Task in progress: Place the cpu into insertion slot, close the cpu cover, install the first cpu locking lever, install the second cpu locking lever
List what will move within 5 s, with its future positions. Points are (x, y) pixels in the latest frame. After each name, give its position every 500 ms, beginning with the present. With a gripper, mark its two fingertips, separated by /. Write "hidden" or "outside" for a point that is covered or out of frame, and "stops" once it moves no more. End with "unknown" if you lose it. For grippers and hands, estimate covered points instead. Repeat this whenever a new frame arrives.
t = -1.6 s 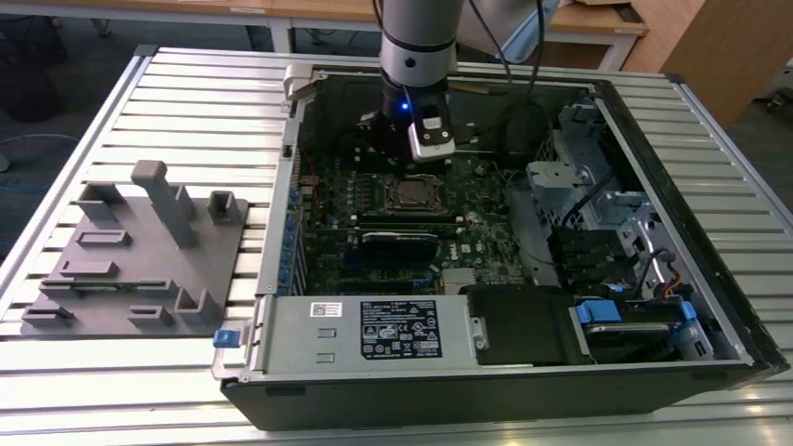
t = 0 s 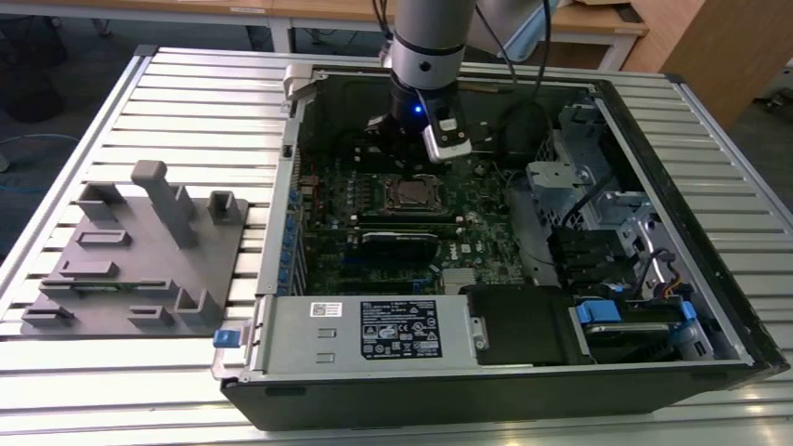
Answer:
gripper: (408, 184)/(408, 184) (411, 184)/(410, 184) (414, 185)/(414, 185) (417, 185)/(417, 185) (420, 186)/(420, 186) (422, 186)/(422, 186) (423, 185)/(422, 185) (423, 185)/(423, 185) (423, 187)/(423, 187) stops

